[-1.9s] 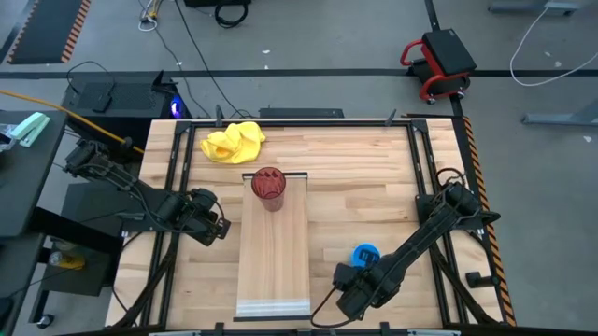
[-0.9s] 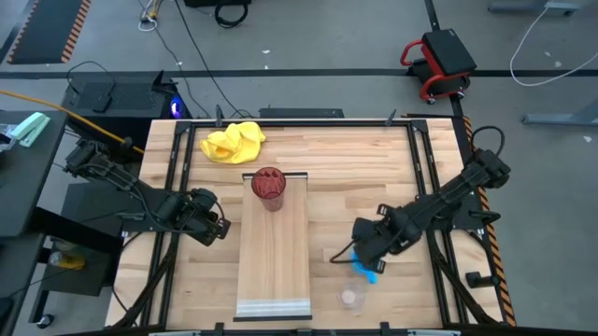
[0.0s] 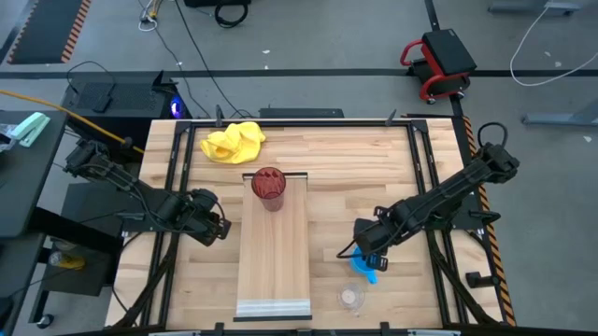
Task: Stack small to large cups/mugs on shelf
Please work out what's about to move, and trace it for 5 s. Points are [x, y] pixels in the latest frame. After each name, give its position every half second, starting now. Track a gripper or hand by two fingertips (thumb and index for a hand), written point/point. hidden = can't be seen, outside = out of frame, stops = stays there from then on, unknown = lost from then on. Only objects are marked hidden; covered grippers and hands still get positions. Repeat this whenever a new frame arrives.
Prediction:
blue plastic mug: [364, 262] [363, 261] [359, 259] [354, 256] [351, 252] [351, 246] [350, 240] [344, 244] [347, 240] stops
robot's right gripper: [370, 249]/[371, 243] [365, 246]/[366, 242] [364, 246]/[364, 245] [360, 241]/[361, 241] [366, 241]/[366, 241] [368, 229]/[368, 229] [366, 235]/[366, 235] [359, 239]/[359, 239] [359, 237]/[364, 235] [357, 234]/[362, 230] [356, 231]/[360, 227]

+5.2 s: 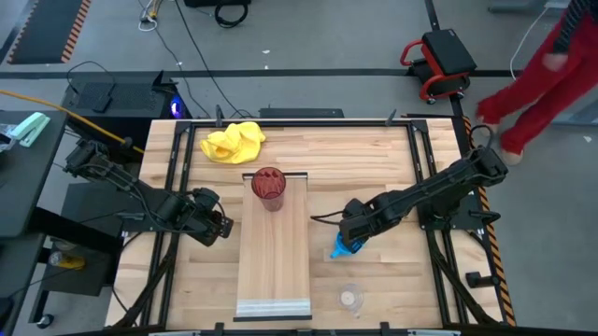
blue plastic mug: [349, 241] [348, 241] [348, 241] [339, 238] [327, 229] [306, 230] [283, 234] [274, 238] stops
human hand: [545, 64]/[551, 70] [515, 71]/[522, 76] [486, 77]/[492, 81] [348, 46]/[351, 51] outside outside outside outside outside outside outside
robot's left gripper: [220, 217]/[223, 218] [220, 217]/[223, 218] [221, 217]/[223, 218] [222, 217]/[223, 218] [220, 215]/[221, 216] [219, 214]/[220, 215] [220, 214]/[220, 214] [221, 214]/[221, 214] [228, 220]/[228, 221] [234, 240]/[234, 243] [239, 245]/[239, 250]
robot's right gripper: [357, 234]/[362, 230] [356, 234]/[359, 231] [357, 232]/[357, 232] [351, 230]/[351, 230] [348, 225]/[348, 225] [323, 223]/[323, 223] [303, 229]/[303, 229] [295, 236]/[295, 236] [293, 233]/[293, 233] stops

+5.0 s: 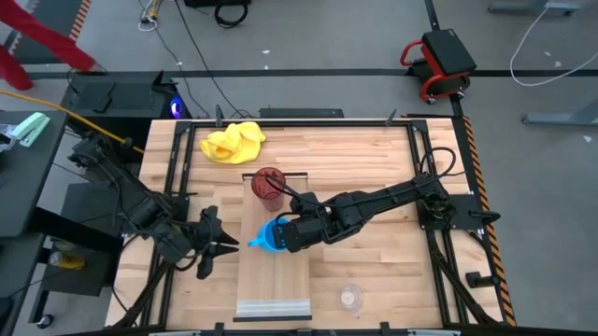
black mat with striped edges: [50, 26] [50, 26] [50, 26] [50, 26] [50, 26] [50, 26] hidden hidden [58, 24] [65, 24] [78, 24]
human hand: outside outside outside outside [47, 35]/[54, 34] [62, 56]/[70, 54] outside outside outside outside outside
robot's left gripper: [239, 244]/[238, 250] [241, 246]/[240, 252] [241, 244]/[241, 251] [243, 245]/[243, 251] [255, 246]/[255, 253] [255, 244]/[256, 251] [253, 242]/[254, 248] [250, 240]/[251, 246] [246, 237]/[247, 242] stops
robot's right gripper: [292, 231]/[293, 231] [293, 230]/[294, 230] [295, 232]/[296, 232] [299, 234]/[300, 233] [297, 234]/[300, 233] [293, 235]/[297, 234] [291, 236]/[298, 233] [303, 242]/[309, 238] [332, 226]/[332, 226] [316, 224]/[316, 224] [297, 230]/[297, 230]

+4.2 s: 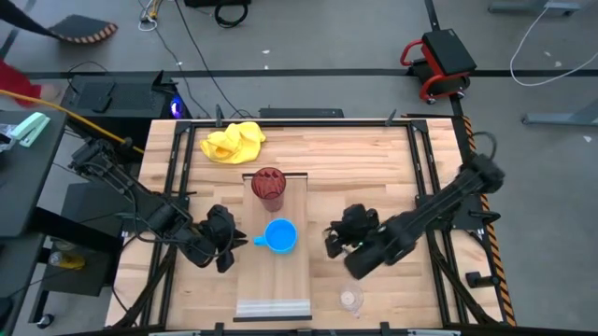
black mat with striped edges: [58, 24] [71, 24] [84, 24] [97, 24] [157, 20] [217, 16] [256, 17] [294, 16] [346, 5] hidden hidden
robot's left gripper: [246, 236]/[248, 241] [247, 234]/[249, 239] [248, 235]/[249, 239] [243, 233]/[245, 237] [241, 242]/[242, 246] [242, 239]/[244, 243] [243, 240]/[244, 243] [243, 239]/[244, 242] [241, 238]/[242, 240] [235, 238]/[236, 240] [213, 244]/[214, 247]
robot's right gripper: [332, 224]/[332, 224] [308, 227]/[308, 227] [294, 233]/[294, 233] [297, 230]/[297, 230] [291, 222]/[291, 222] [293, 234]/[293, 234] [290, 223]/[290, 223] [291, 233]/[291, 233] [301, 234]/[301, 233] [356, 264]/[356, 264] [365, 288]/[365, 287]

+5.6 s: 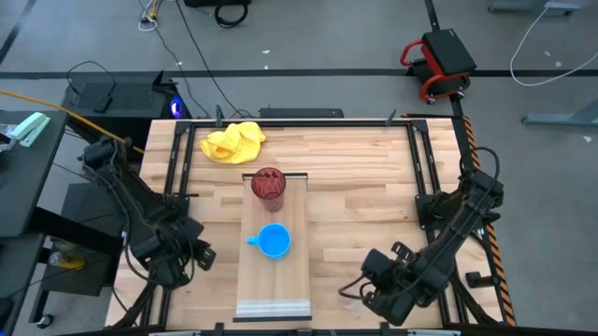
robot's left gripper: [208, 244]/[210, 245] [210, 249]/[212, 251] [211, 249]/[212, 250] [211, 249]/[213, 250] [212, 248]/[213, 250] [212, 248]/[213, 250] [211, 248]/[214, 250] [212, 248]/[214, 249] [217, 243]/[217, 244] [221, 239]/[221, 239] [221, 239]/[221, 239]
robot's right gripper: [374, 279]/[374, 278] [367, 290]/[369, 286] [355, 288]/[356, 284] [353, 289]/[354, 285] [354, 289]/[356, 285] [354, 289]/[356, 286] [356, 287]/[356, 286] [350, 278]/[350, 278] [365, 271]/[365, 271] [361, 258]/[361, 258] [365, 255]/[366, 255]

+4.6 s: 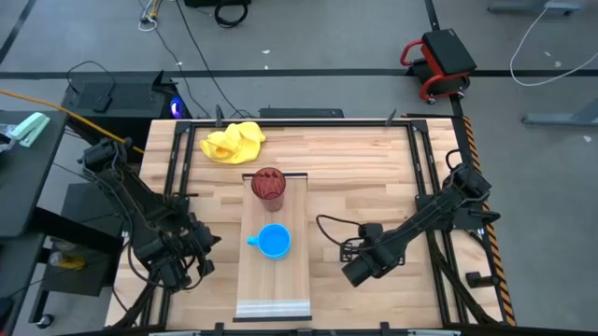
clear plastic cup: hidden hidden hidden hidden hidden hidden hidden hidden [342, 271] [331, 276] [303, 280]
robot's right gripper: [367, 255]/[367, 255] [364, 255]/[366, 255] [362, 258]/[366, 258] [365, 259]/[371, 259] [359, 250]/[364, 247] [360, 251]/[364, 247] [361, 253]/[366, 249] [362, 252]/[364, 249] [357, 257]/[358, 257] [353, 272]/[353, 272] [318, 270]/[318, 270]

